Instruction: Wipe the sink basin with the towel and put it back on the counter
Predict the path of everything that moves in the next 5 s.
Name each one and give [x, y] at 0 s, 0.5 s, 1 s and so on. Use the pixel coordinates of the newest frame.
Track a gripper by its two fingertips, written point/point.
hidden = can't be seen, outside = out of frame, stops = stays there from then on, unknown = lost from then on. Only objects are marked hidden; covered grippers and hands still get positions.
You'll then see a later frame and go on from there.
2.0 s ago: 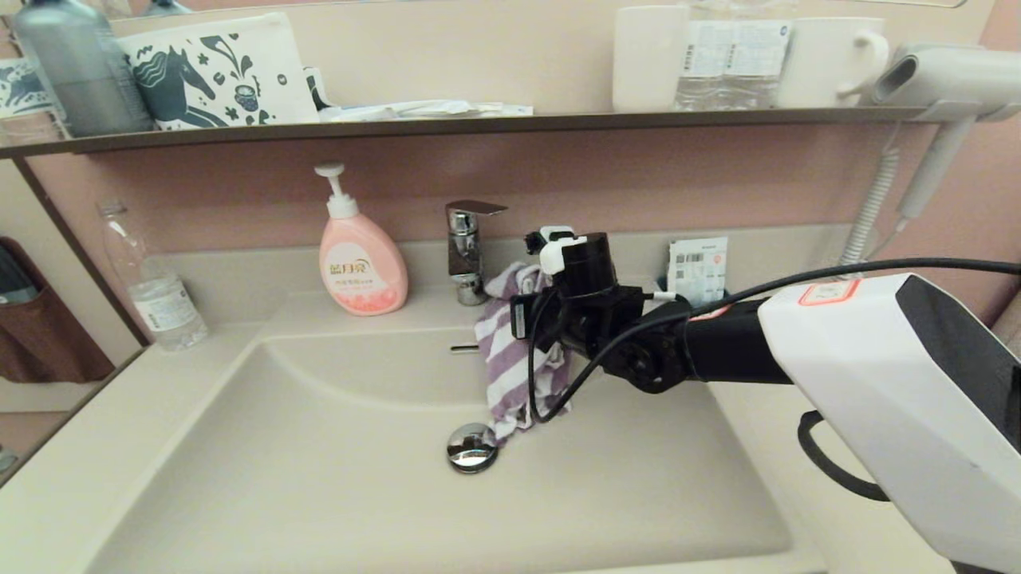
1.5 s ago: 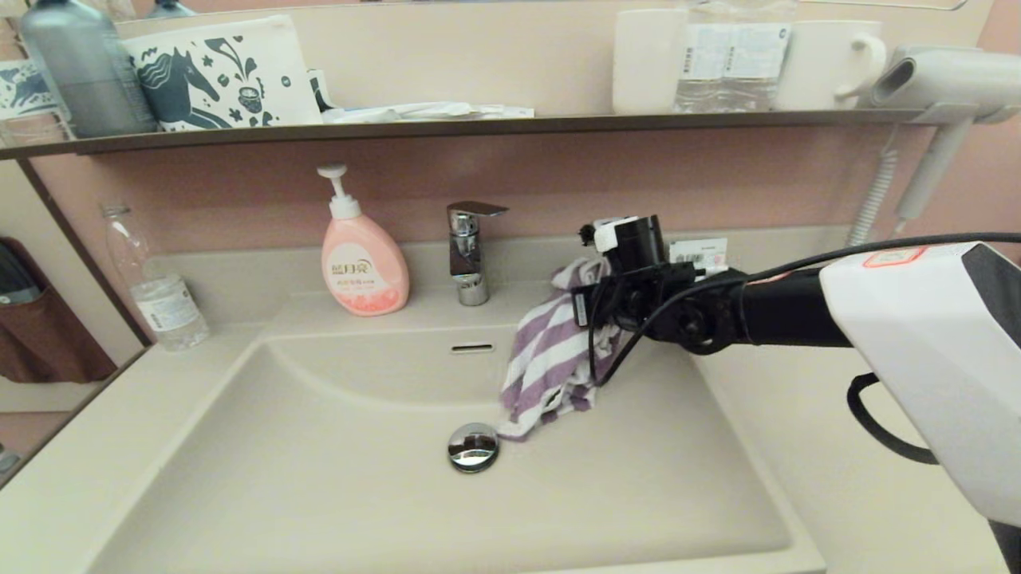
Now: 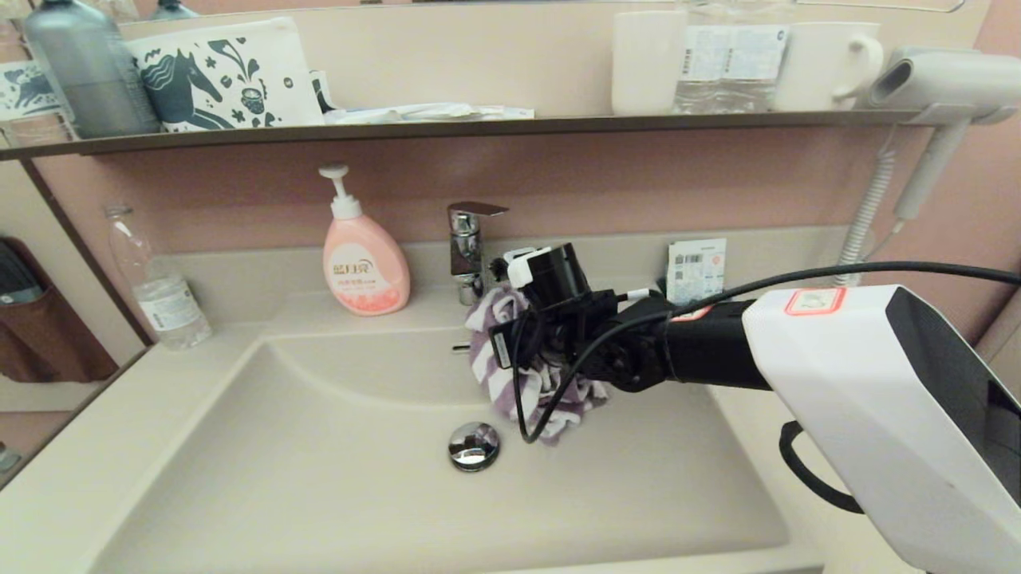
purple and white striped towel: [534, 362] [570, 346] [609, 342] [684, 323] [823, 335] [920, 305] [922, 451] [891, 505] [872, 509] [844, 482] [813, 428]
robot's right gripper: [519, 318]/[527, 316] [586, 286]/[593, 285] [639, 300]/[647, 299] [692, 241]/[702, 244] [844, 211]/[854, 219] [971, 178]/[983, 187] [930, 384]/[945, 388] [909, 557]/[922, 555] [853, 560]/[863, 558] [795, 495]/[803, 495] [745, 432]/[752, 434]

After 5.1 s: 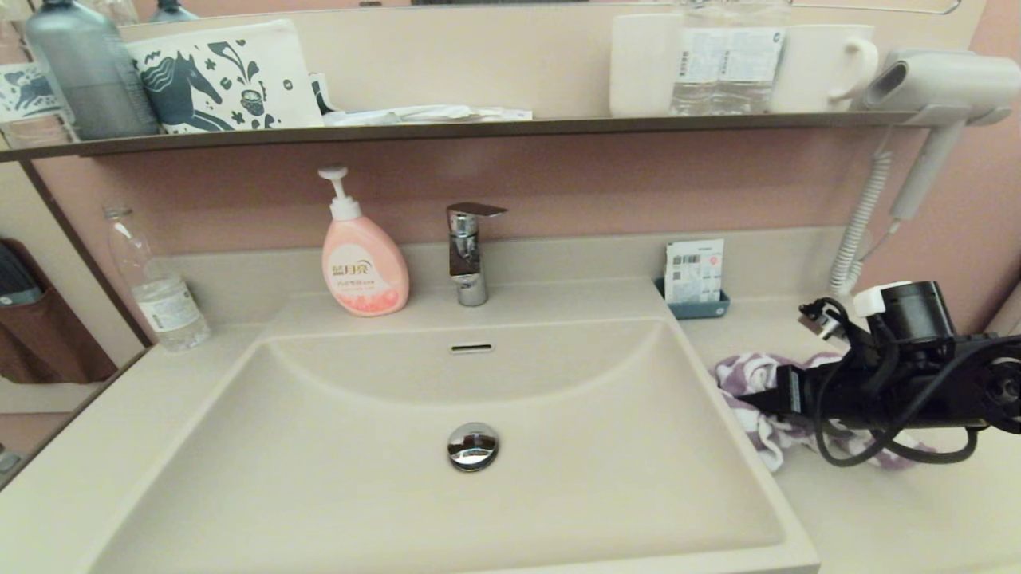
purple and white striped towel: [804, 413] [769, 363] [774, 359] [796, 406] [818, 453] [838, 493] [821, 434] [804, 375] [825, 362] [874, 419] [922, 477]
robot's right gripper: [735, 419]/[741, 421] [710, 355]/[716, 358] [713, 355]/[719, 359] [777, 460]/[787, 462] [813, 543]/[824, 544] [791, 559]/[801, 562] [759, 472]/[766, 474] [741, 386]/[747, 389] [774, 354]/[780, 358] [866, 433]/[875, 436] [871, 514]/[882, 517]

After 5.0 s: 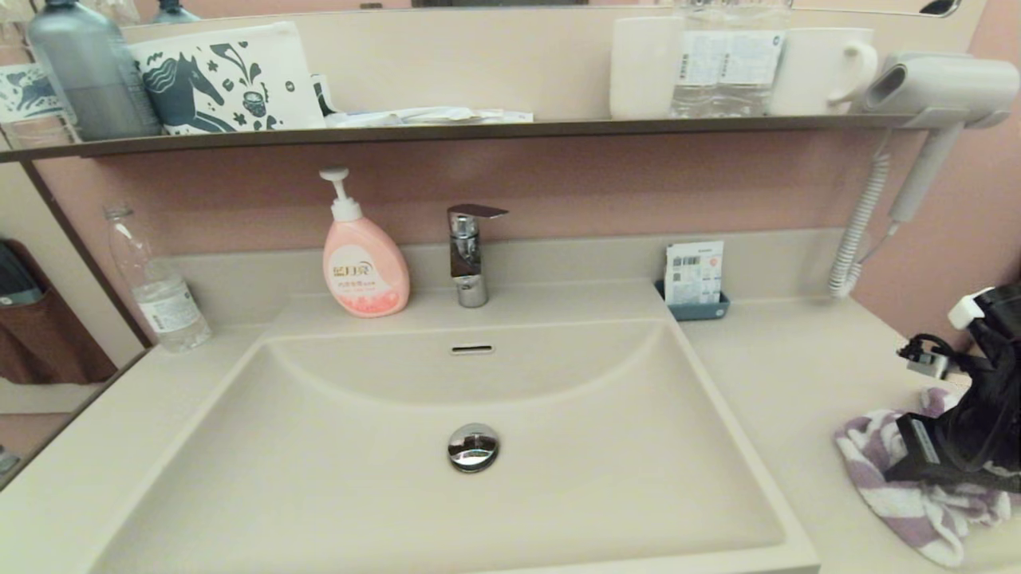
purple and white striped towel: [922, 477] [925, 452] [954, 383] [953, 407] [943, 417] [935, 426] stops
robot's right gripper: [871, 514]/[882, 517] [853, 394]/[863, 399] [954, 291]/[963, 298] [981, 320]/[992, 327] [936, 316]/[982, 343] [949, 308]/[1019, 351] [1000, 357]/[1002, 358] outside outside outside outside

